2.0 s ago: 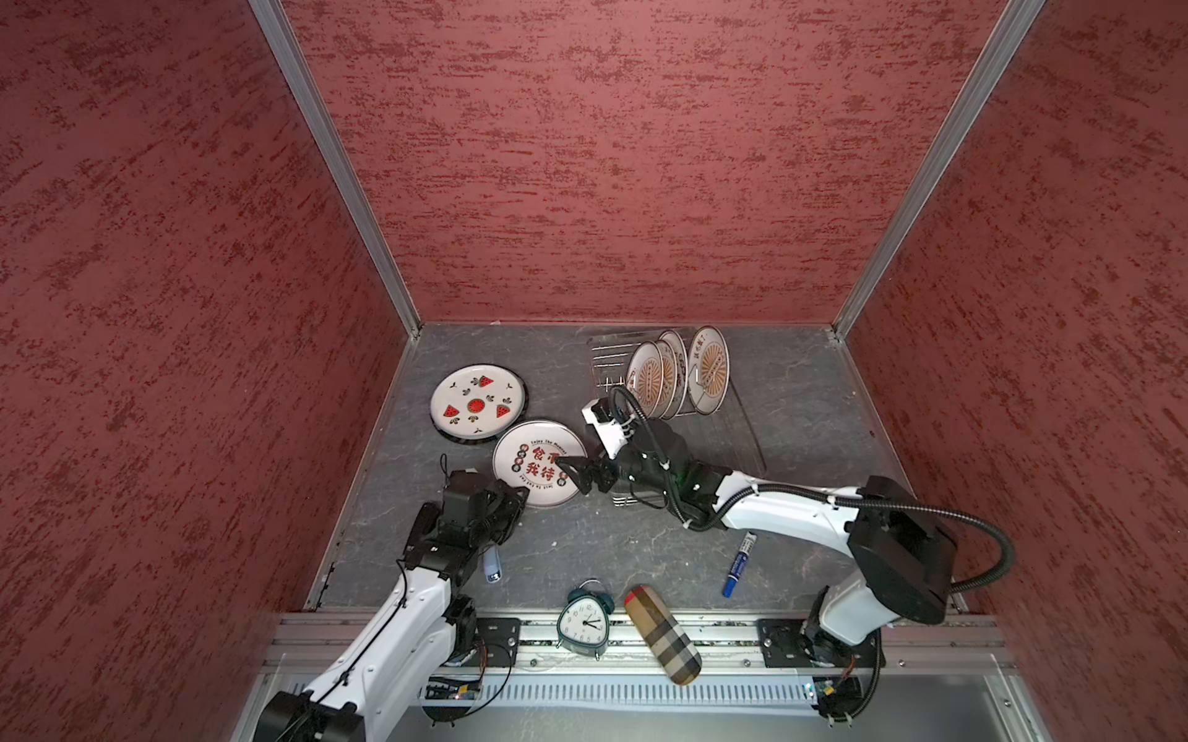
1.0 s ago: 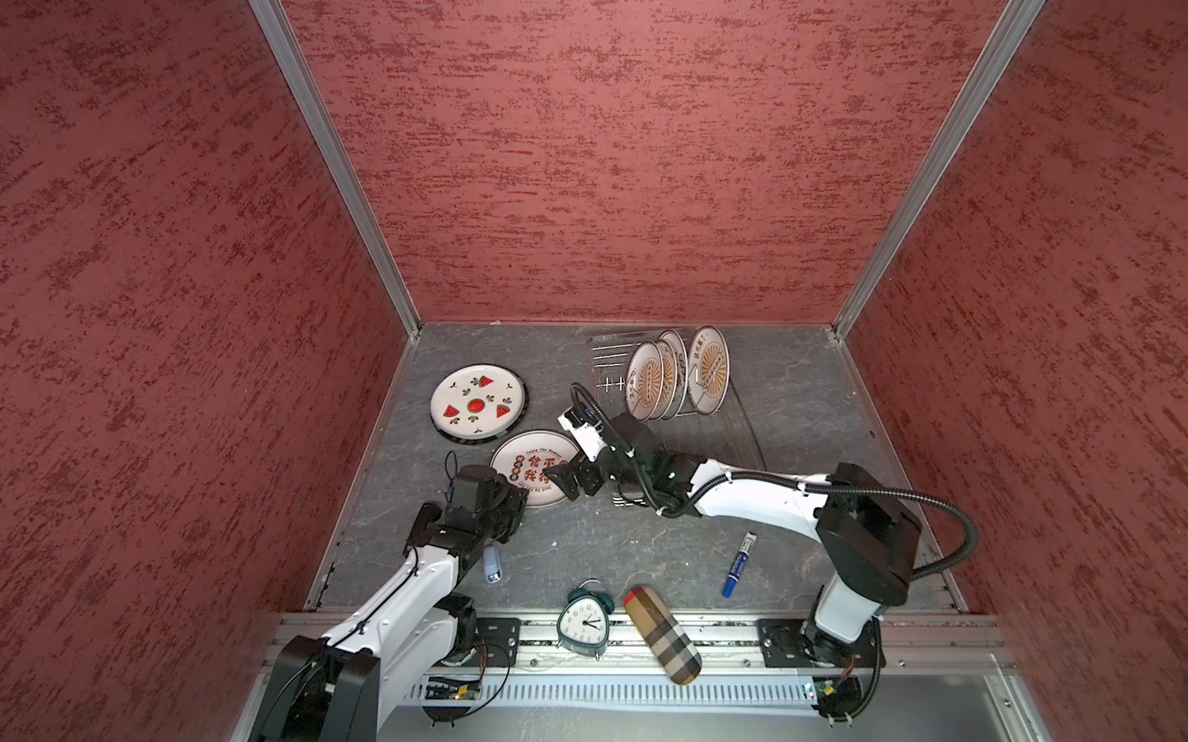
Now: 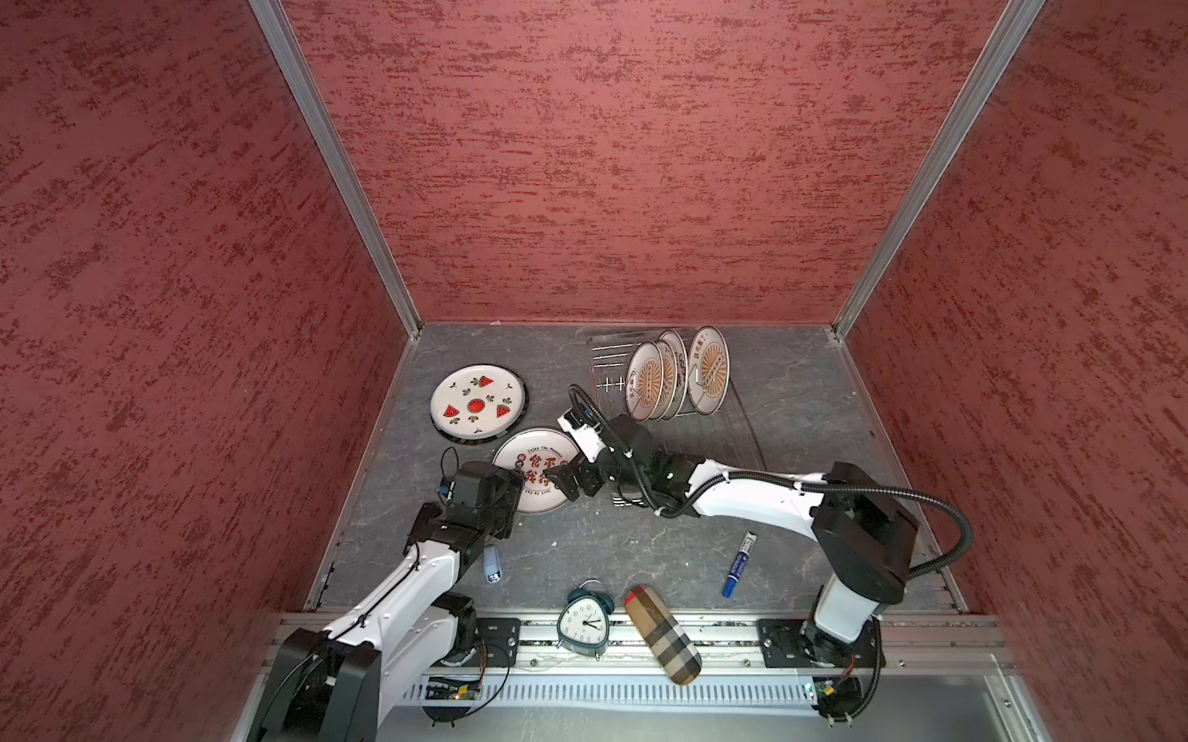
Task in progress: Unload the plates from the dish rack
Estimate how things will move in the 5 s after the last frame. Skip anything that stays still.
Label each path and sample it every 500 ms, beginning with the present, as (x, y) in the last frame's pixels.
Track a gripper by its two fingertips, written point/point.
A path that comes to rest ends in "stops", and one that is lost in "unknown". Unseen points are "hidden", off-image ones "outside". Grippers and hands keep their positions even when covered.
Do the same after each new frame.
robot's left gripper: (511, 508)/(522, 473) (487, 507)/(501, 465) (502, 481)/(522, 457) (540, 457)/(559, 467) (579, 473)/(595, 497) (590, 471)/(608, 495) (592, 473)/(611, 500) (591, 474)/(611, 500) stops
robot's right gripper: (545, 473)/(576, 440) (548, 471)/(580, 440) (584, 459)/(618, 429) (641, 420)/(681, 405) (677, 388)/(708, 387) (682, 369)/(696, 369) (683, 367)/(692, 367) stops

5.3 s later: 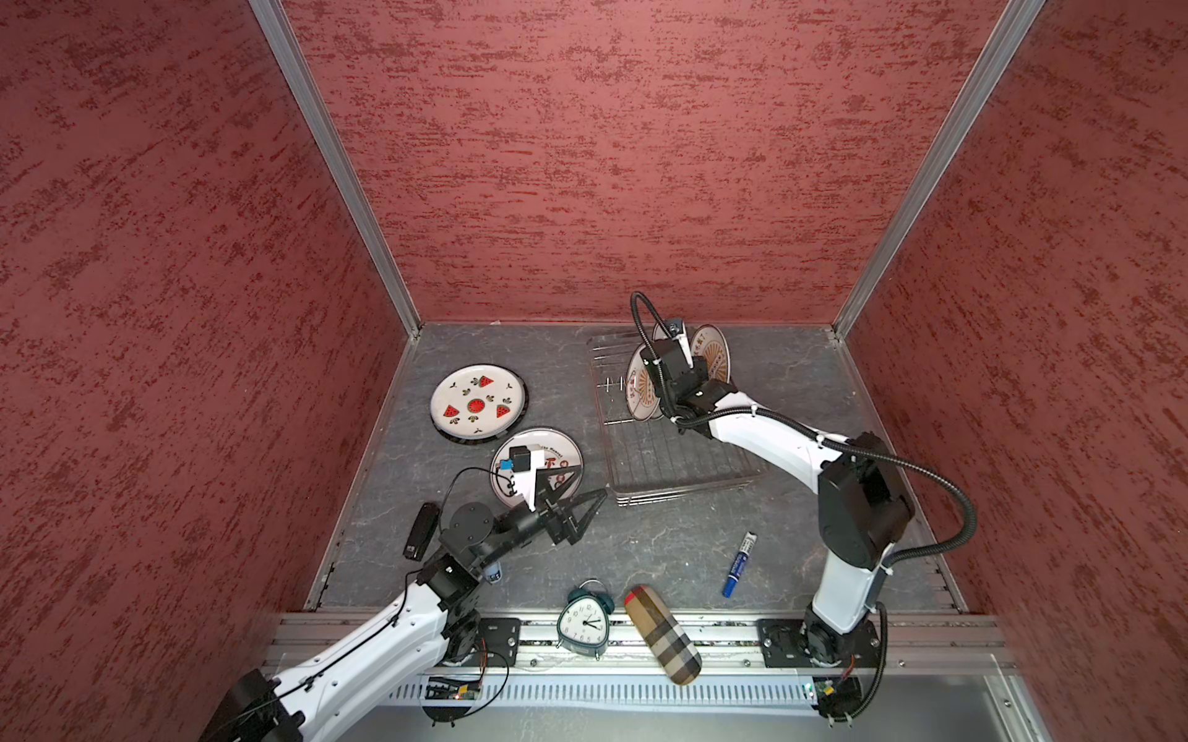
white plate with red characters: (668, 365) (678, 352) (703, 350) (713, 362) (694, 397) (663, 440) (654, 446) (649, 446) (647, 443) stops
robot's left gripper: (582, 469)/(605, 493) (582, 468)/(604, 492) (577, 465)/(602, 487) (574, 462)/(600, 483) (579, 464)/(604, 487) (588, 464)/(610, 490) (601, 463)/(618, 479) (608, 465)/(612, 468) (609, 460)/(610, 461) stops
robot's right gripper: (684, 360)/(688, 360) (694, 351)/(697, 351) (726, 352)/(729, 352) (741, 374)/(745, 374) (722, 412)/(725, 411) (697, 447)/(699, 446) (685, 447)/(686, 446) (683, 447)/(684, 446) (680, 443)/(681, 441) (679, 443)/(682, 440) (673, 447)/(688, 433)

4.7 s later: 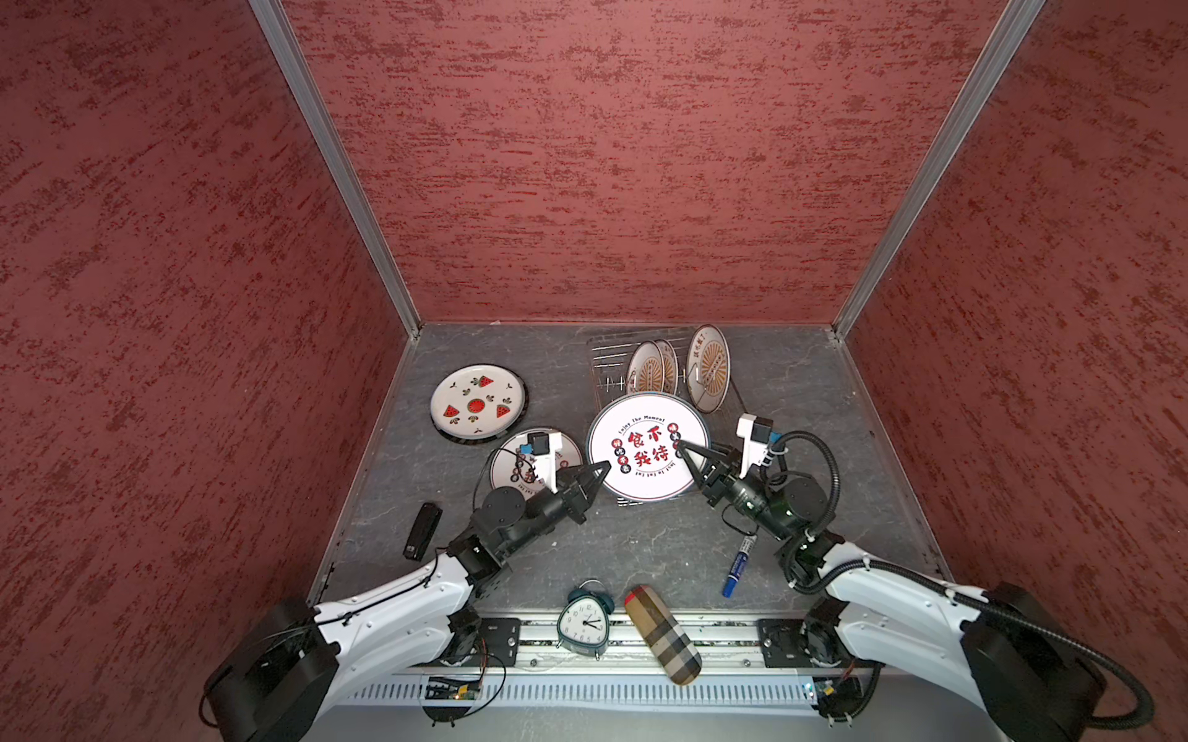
white plate with red characters: (648, 445) (633, 440) (585, 425) (556, 439) (538, 453) (538, 463) stops
robot's left gripper: (607, 463)/(609, 464) (593, 460)/(595, 461) (555, 453)/(556, 453) (529, 468)/(530, 466) (516, 487)/(517, 485) (518, 497)/(519, 495) (519, 499)/(520, 497) (516, 498)/(517, 495) (509, 503)/(519, 479) (499, 506)/(510, 482) (486, 491)/(508, 459)
robot's right gripper: (678, 444)/(683, 439) (674, 446)/(692, 430) (654, 440)/(672, 420) (607, 449)/(632, 426) (591, 451)/(619, 426) (582, 458)/(613, 431) stops

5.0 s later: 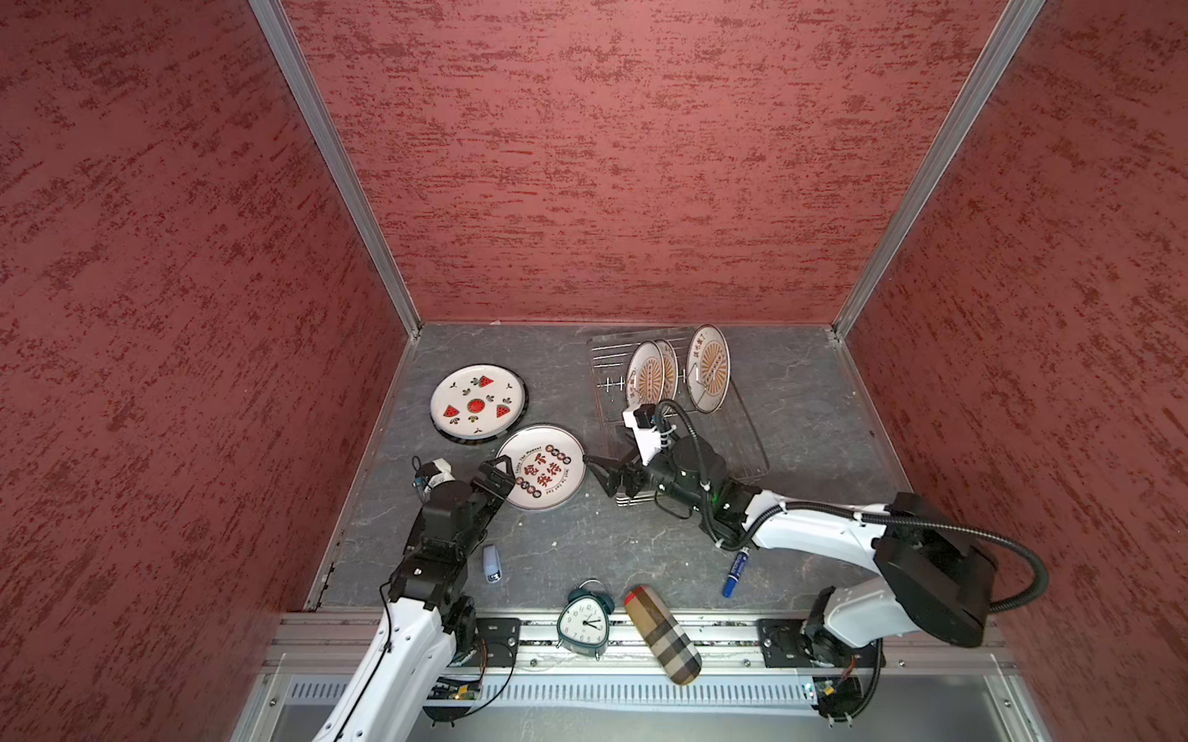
white plate with orange sunburst: (707, 369) (707, 369) (707, 369) (707, 369) (707, 369) (707, 369) (706, 369) (708, 366) (716, 360) (718, 360) (687, 390)
robot's left gripper: (486, 491)/(508, 459) (530, 466)/(556, 463) (578, 468)/(600, 488) (567, 459)/(592, 479) (568, 463)/(595, 481) (570, 465)/(597, 482) (570, 465)/(598, 481) (568, 462)/(596, 478) (566, 461)/(595, 477) (565, 461)/(594, 475) (558, 457)/(584, 473)
robot's right gripper: (584, 458)/(615, 431) (654, 412)/(694, 402) (712, 379)/(751, 385) (721, 358)/(740, 360) (727, 352)/(741, 353) (727, 356)/(732, 356) (726, 356)/(729, 356) (728, 353)/(731, 353) (740, 352)/(743, 352) (746, 361)/(750, 361) (728, 397)/(731, 397)

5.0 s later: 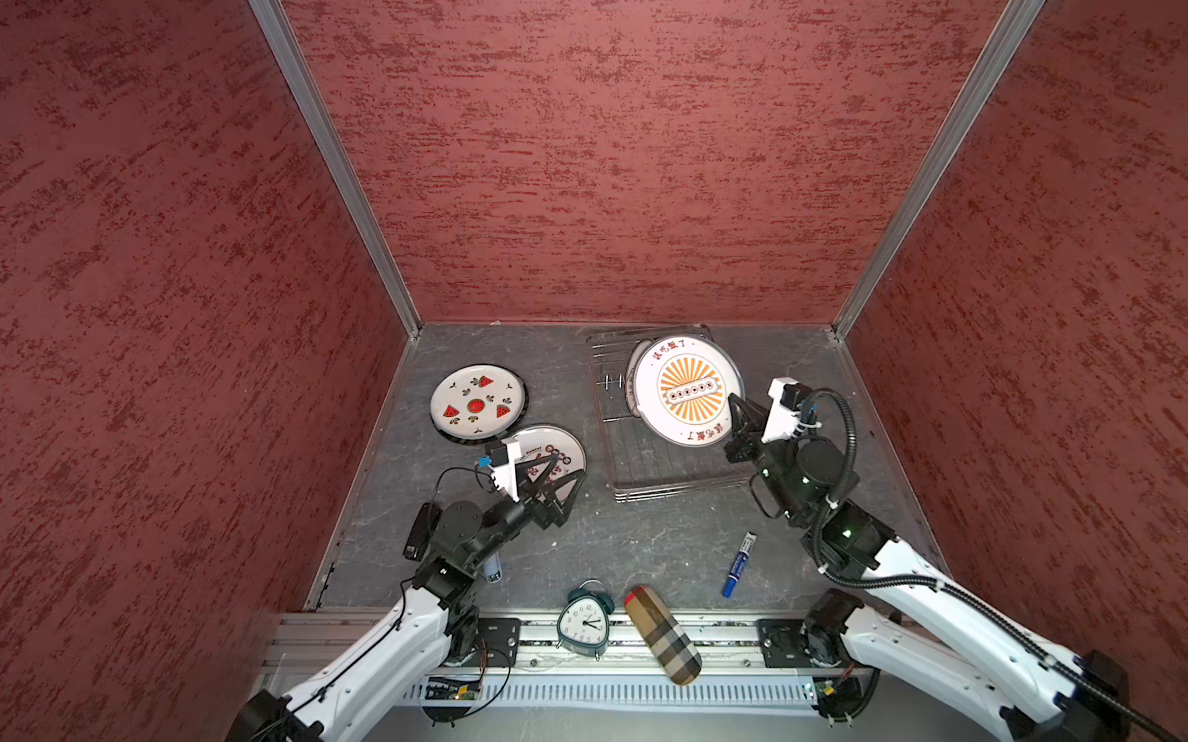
white plate with orange sunburst: (687, 390) (633, 429) (607, 436) (596, 433) (589, 430) (582, 430) (581, 437) (580, 442) (579, 447) (557, 439) (531, 441)
robot's left gripper: (558, 457)/(584, 473) (550, 457)/(573, 476) (564, 468)/(580, 475) (564, 464)/(571, 466) (558, 460)/(562, 462) (553, 459)/(557, 461) (555, 462)/(556, 462) (555, 466)/(556, 466) (552, 472)/(554, 472) (535, 469)/(536, 468) (514, 476)/(514, 474)
robot's right gripper: (728, 397)/(731, 397) (677, 428)/(679, 427) (652, 432)/(653, 430) (640, 427)/(641, 425) (634, 423)/(636, 422) (627, 423)/(628, 421) (627, 427)/(628, 426) (614, 430)/(626, 416) (626, 429)/(653, 407) (616, 439)/(646, 415) (592, 456)/(618, 427)

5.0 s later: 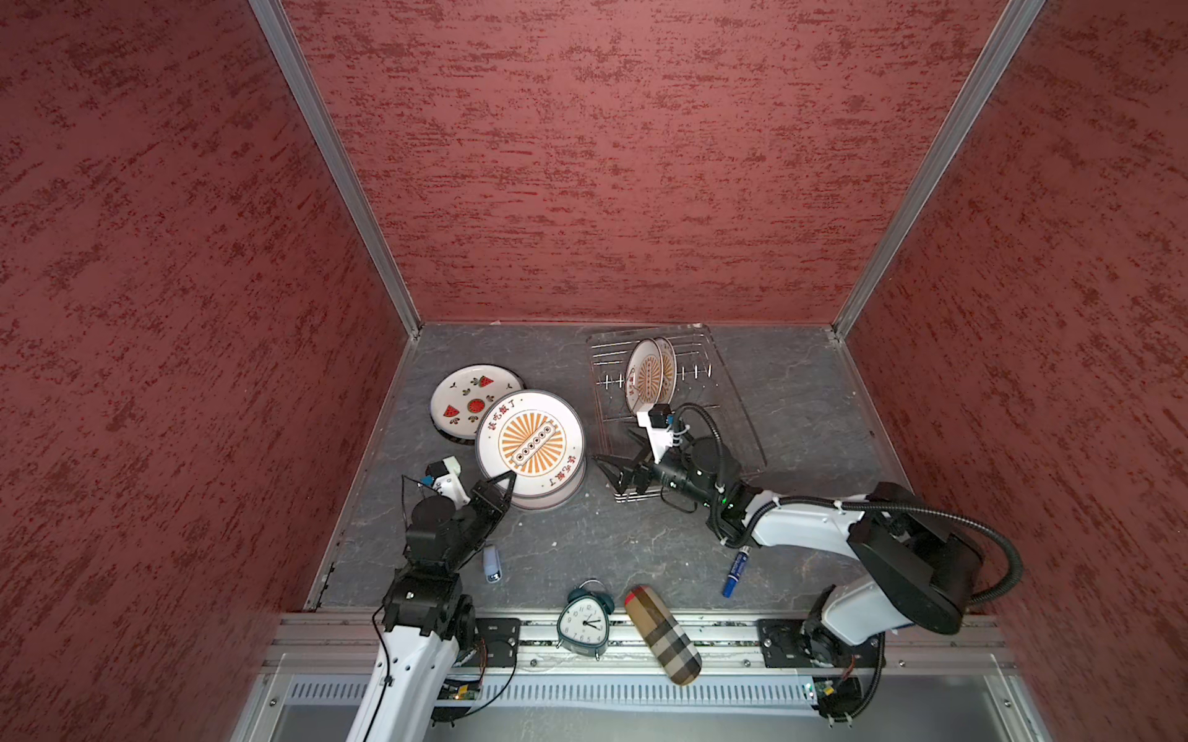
white plate with orange sunburst: (531, 441) (533, 462) stops
robot's left gripper: (514, 476)/(514, 474) (516, 493)/(517, 491) (518, 497)/(519, 495) (519, 494)/(522, 487) (512, 498)/(522, 475) (505, 501)/(517, 477) (506, 497)/(522, 472) (495, 497)/(518, 464) (491, 478)/(517, 455) (546, 460)/(571, 467) (565, 457)/(587, 472)
robot's right gripper: (592, 456)/(618, 427) (568, 469)/(593, 436) (565, 473)/(590, 439) (566, 474)/(592, 440) (566, 473)/(593, 439) (565, 473)/(592, 439) (566, 472)/(593, 439) (566, 472)/(593, 438) (576, 474)/(603, 440) (625, 418)/(660, 401) (649, 371)/(688, 370)

